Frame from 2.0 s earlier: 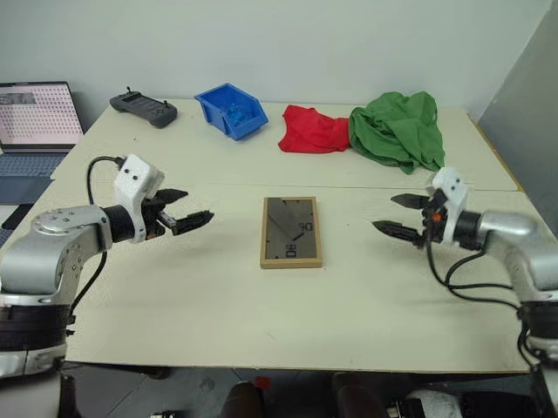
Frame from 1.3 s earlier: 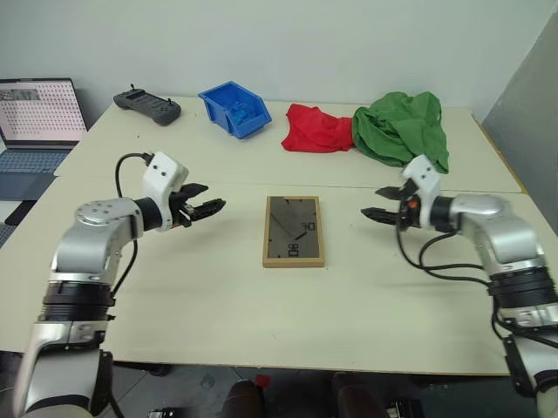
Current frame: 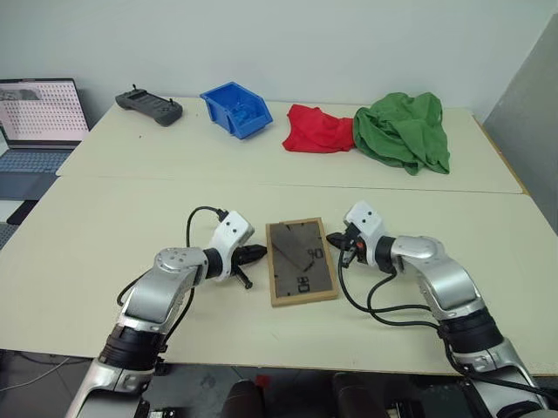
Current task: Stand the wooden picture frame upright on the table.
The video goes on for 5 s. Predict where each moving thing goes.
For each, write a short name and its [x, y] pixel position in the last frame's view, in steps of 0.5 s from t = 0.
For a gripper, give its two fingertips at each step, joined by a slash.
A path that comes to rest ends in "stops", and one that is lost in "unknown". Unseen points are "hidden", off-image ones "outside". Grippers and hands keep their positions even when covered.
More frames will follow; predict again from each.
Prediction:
wooden picture frame: [301, 261] [303, 278] [303, 278] [298, 284] [292, 298] [297, 286] [295, 239] [300, 250] [303, 259] stops
left gripper: [266, 253]/[267, 249] [254, 278]/[252, 273] [259, 293]/[253, 291] [280, 306]/[273, 308] [299, 313]/[289, 317] [295, 316]/[288, 318] [276, 263]/[270, 267] [272, 271]/[267, 274] [259, 239]/[255, 241] [269, 236]/[254, 227] [265, 235]/[257, 225]
right gripper: [328, 239]/[326, 236] [350, 260]/[350, 257] [342, 256]/[343, 253] [327, 261]/[329, 258] [312, 267]/[314, 265] [319, 260]/[321, 257] [333, 245]/[336, 241] [351, 239]/[362, 226] [358, 255]/[372, 234] [339, 269]/[343, 263] [336, 261]/[337, 258]

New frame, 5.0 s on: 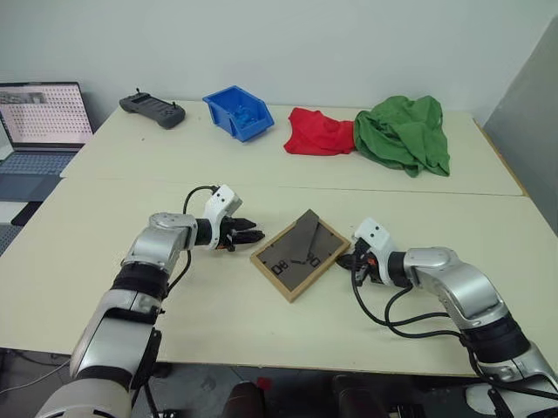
wooden picture frame: [301, 257] [302, 255] [301, 262] [290, 269] [280, 277] [277, 282] [274, 264] [270, 222] [272, 212] [277, 235] [288, 248]
left gripper: [265, 235]/[257, 225] [269, 272]/[269, 268] [274, 291]/[271, 289] [284, 284]/[279, 285] [294, 278]/[286, 282] [285, 291]/[278, 295] [279, 274]/[272, 279] [272, 236]/[266, 242] [273, 228]/[267, 234] [276, 247]/[269, 252] [283, 257]/[275, 262]
right gripper: [336, 261]/[337, 258] [332, 253]/[334, 250] [328, 254]/[330, 251] [317, 256]/[319, 253] [305, 259]/[307, 256] [310, 256]/[312, 254] [318, 244]/[319, 241] [304, 205]/[310, 193] [267, 219]/[280, 183] [327, 213]/[340, 173] [321, 211]/[328, 173]

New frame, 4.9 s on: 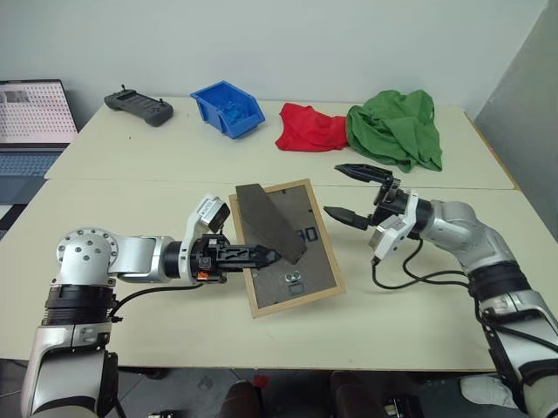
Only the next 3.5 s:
wooden picture frame: [286, 247] [296, 251] [307, 249] [307, 188] [290, 182] [289, 183] [296, 176] [292, 179]
left gripper: [282, 256]/[274, 261] [290, 259]/[282, 265] [289, 248]/[277, 259] [250, 230]/[242, 233] [247, 226]/[213, 217] [251, 224]/[218, 213] [251, 222]/[219, 210] [238, 219]/[208, 207]
right gripper: [323, 207]/[334, 167] [310, 226]/[304, 199] [309, 219]/[305, 206] [309, 203]/[310, 193] [291, 206]/[298, 199] [292, 213]/[300, 205] [301, 219]/[317, 199] [321, 225]/[337, 203]

